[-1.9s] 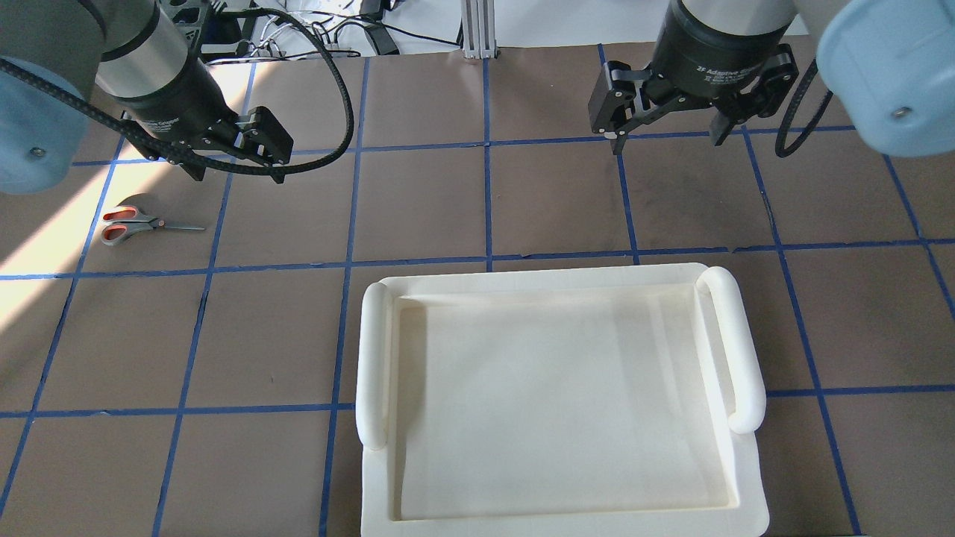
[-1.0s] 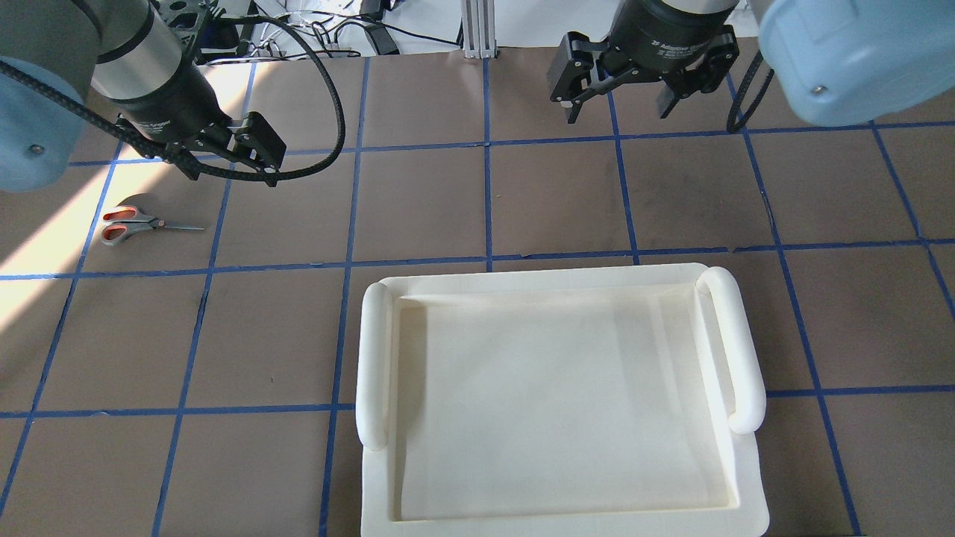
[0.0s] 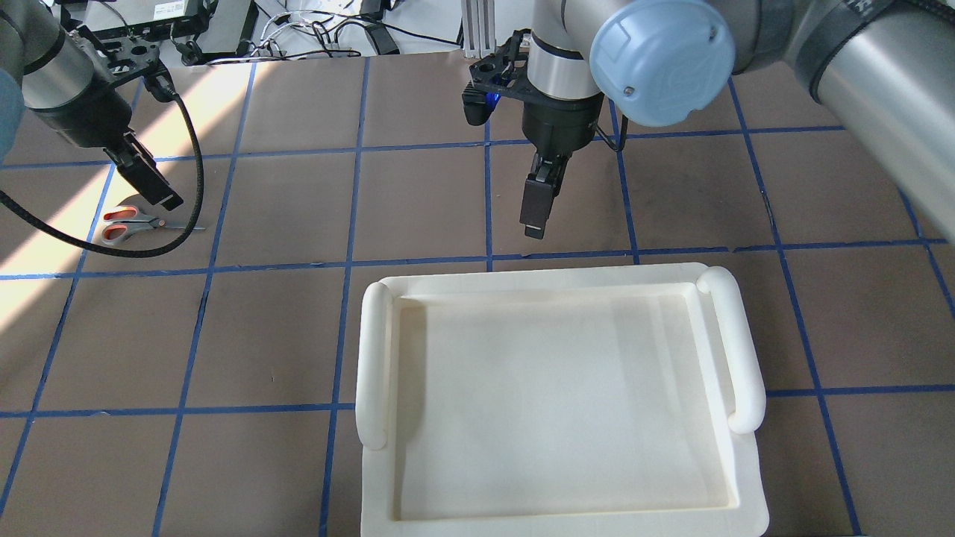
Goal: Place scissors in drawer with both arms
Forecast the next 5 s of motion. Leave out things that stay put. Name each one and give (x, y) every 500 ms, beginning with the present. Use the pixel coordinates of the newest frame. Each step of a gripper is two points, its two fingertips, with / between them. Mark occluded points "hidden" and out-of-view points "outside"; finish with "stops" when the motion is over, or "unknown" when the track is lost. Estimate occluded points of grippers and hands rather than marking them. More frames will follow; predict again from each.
orange-handled scissors: (145, 225) (145, 225) (145, 225) (145, 225) (145, 225) (145, 225) (144, 226) (142, 226) (148, 211) (154, 195) (162, 180)
robot's left gripper: (150, 164)/(178, 205) (133, 176)/(138, 221) (133, 187)/(127, 231) (145, 196)/(133, 239) (156, 201)/(142, 242) (160, 204)/(144, 243) (161, 209)/(147, 242) (154, 221)/(147, 237) (153, 209)/(146, 226) (159, 185)/(151, 202) (176, 175)/(168, 193)
robot's right gripper: (533, 233)/(552, 185) (510, 261)/(518, 214) (519, 274)/(514, 229) (523, 283)/(516, 241) (527, 257)/(517, 219) (533, 275)/(524, 241) (531, 288)/(523, 256) (528, 291)/(522, 262) (523, 290)/(517, 261) (524, 297)/(519, 268) (527, 304)/(522, 277)

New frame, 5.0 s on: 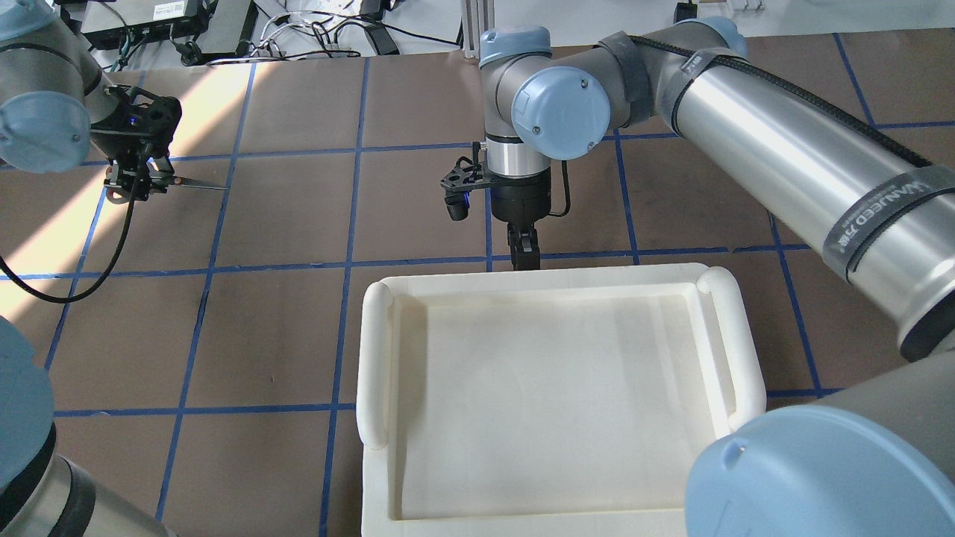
orange-handled scissors: (160, 180) (180, 176) (200, 175) (212, 175) (227, 173) (246, 173) (274, 176) (309, 182) (386, 209) (451, 234) (467, 247)
wooden drawer with white handle: hidden hidden (523, 315) (522, 290) (523, 271) (521, 258) stops
robot's left gripper: (173, 176)/(166, 194) (193, 173)/(187, 191) (212, 170)/(206, 189) (225, 169)/(218, 187) (237, 166)/(231, 185) (256, 165)/(249, 185) (279, 168)/(273, 189) (320, 174)/(315, 195) (400, 196)/(397, 219) (460, 228)/(460, 251) (481, 245)/(480, 267)
robot's right gripper: (527, 305)/(522, 277) (522, 291)/(519, 273) (519, 267)/(516, 248) (518, 239)/(515, 221) (514, 216)/(512, 199) (511, 203)/(508, 185) (509, 189)/(509, 165) (544, 145)/(559, 100) (605, 137)/(650, 102) (643, 124)/(713, 118) (638, 120)/(712, 125)

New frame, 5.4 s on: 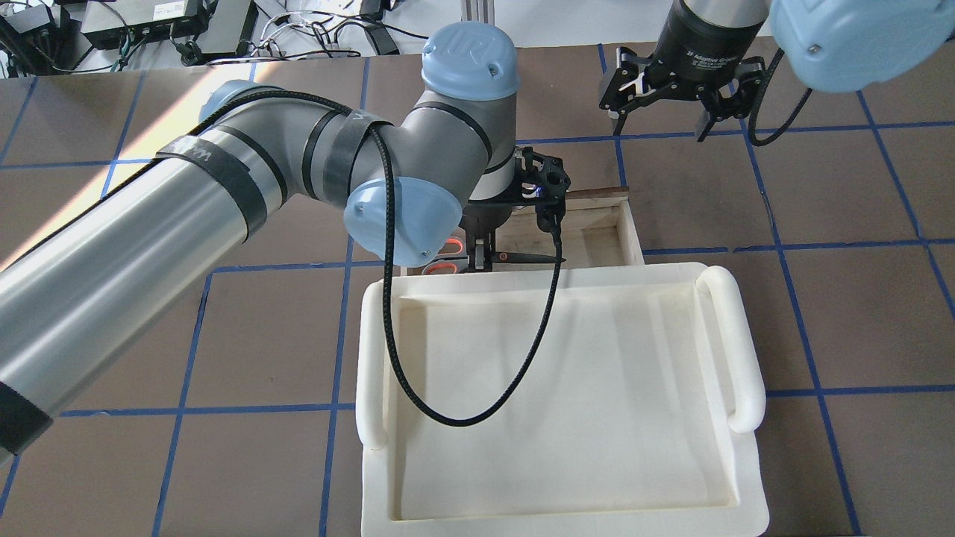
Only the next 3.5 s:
orange-handled scissors: (479, 257) (480, 273) (480, 281) stops
robot's left gripper: (485, 253)/(484, 275) (487, 268)/(486, 289) (489, 247)/(488, 290) (466, 196)/(481, 245) (393, 159)/(443, 192) (275, 143)/(346, 150) (206, 147)/(279, 144) (194, 150)/(267, 144)
robot's right gripper: (619, 131)/(694, 136) (614, 138)/(689, 134) (623, 108)/(701, 103) (660, 98)/(739, 94) (666, 120)/(746, 116) (664, 122)/(745, 119) (656, 121)/(735, 117) (631, 124)/(709, 117)

